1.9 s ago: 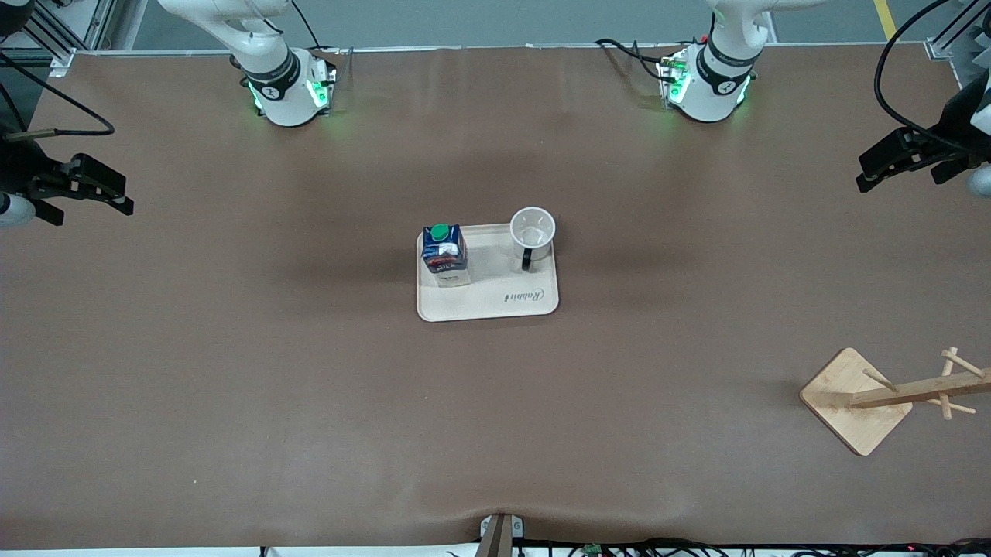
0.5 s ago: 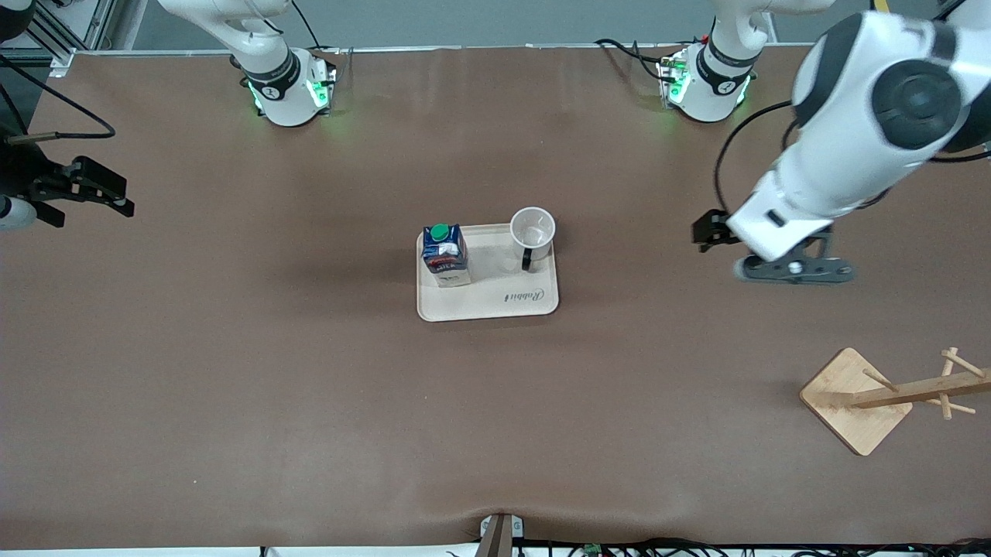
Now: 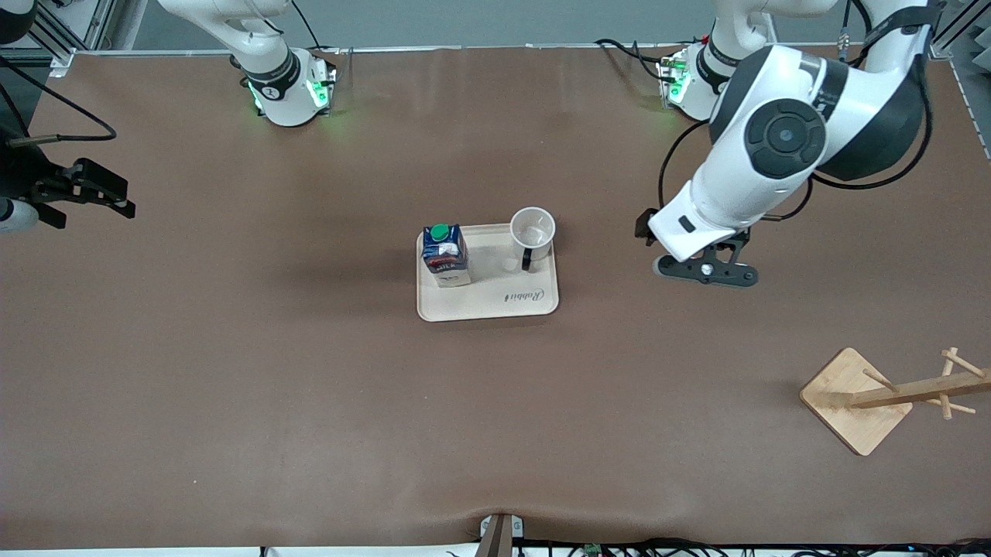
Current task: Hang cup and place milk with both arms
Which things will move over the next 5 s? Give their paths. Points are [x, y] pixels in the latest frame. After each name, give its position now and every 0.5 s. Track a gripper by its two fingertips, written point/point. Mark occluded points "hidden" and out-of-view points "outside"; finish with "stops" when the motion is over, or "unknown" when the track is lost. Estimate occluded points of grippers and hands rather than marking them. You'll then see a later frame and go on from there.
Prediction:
white smiley cup: [533, 237] [533, 237] [533, 237] [533, 237] [531, 238] [527, 244] [544, 261] [633, 295] [765, 322] [857, 327] [905, 333]
robot's left gripper: [648, 243]/[703, 251] [609, 233]/[659, 242] [560, 226]/[605, 236] [538, 222]/[576, 232] [538, 233]/[564, 240] [543, 237]/[547, 237] [543, 255]/[546, 256] [662, 290]/[665, 290] [793, 321]/[798, 321] [899, 326]/[903, 327] [951, 333]/[955, 334]
robot's right gripper: [67, 222]/[131, 213] [69, 224]/[133, 214] [69, 224]/[133, 215] [64, 232]/[128, 223] [62, 234]/[127, 225] [62, 236]/[127, 227] [74, 243]/[138, 233] [124, 260]/[183, 247] [259, 240]/[314, 226] [368, 219]/[421, 210] [414, 240]/[464, 234]

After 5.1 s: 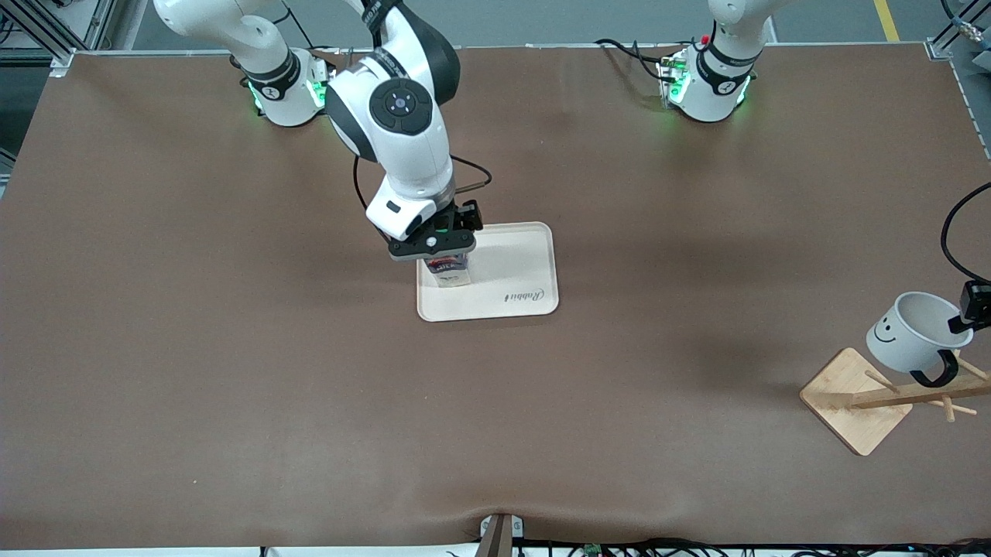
white smiley cup: [917, 334] [929, 328] [938, 326] [926, 385] [924, 380] [923, 377] [923, 377] [923, 376] [925, 369] stops
blue milk carton: [446, 254] [446, 254] [446, 254] [445, 254] [351, 259] [291, 259] [253, 256] [217, 252] [224, 250] [228, 249] [237, 237]
robot's left gripper: [950, 334]/[954, 335] [962, 329]/[966, 330] [974, 326]/[978, 327] [955, 327]/[988, 335] [921, 317]/[979, 322] [885, 300]/[946, 298] [896, 294]/[963, 291] [896, 279]/[967, 278] [895, 253]/[969, 252] [876, 205]/[946, 203] [863, 185]/[932, 181]
robot's right gripper: [415, 245]/[464, 239] [415, 253]/[462, 247] [416, 263]/[461, 256] [417, 260]/[451, 255] [355, 248]/[389, 247] [186, 284]/[220, 280] [165, 287]/[194, 283] [179, 263]/[207, 260] [189, 258]/[215, 256] [188, 259]/[219, 256] [180, 260]/[223, 256]

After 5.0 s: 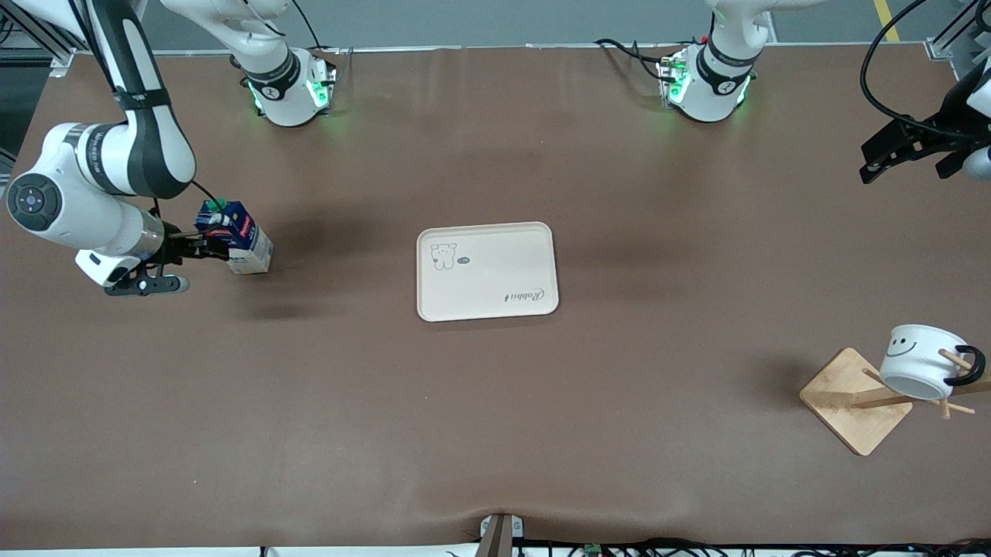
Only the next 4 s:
robot's left gripper: [863, 185]/[932, 181] [849, 189]/[918, 187] [844, 193]/[912, 192] [847, 194]/[916, 192] [859, 186]/[930, 183] [855, 181]/[925, 179] stops
robot's right gripper: [180, 259]/[224, 256] [149, 270]/[197, 265] [110, 283]/[166, 277] [127, 303]/[180, 296] [101, 295]/[159, 288] [57, 295]/[122, 289] [30, 200]/[103, 191] [53, 207]/[122, 199] [50, 205]/[118, 198]

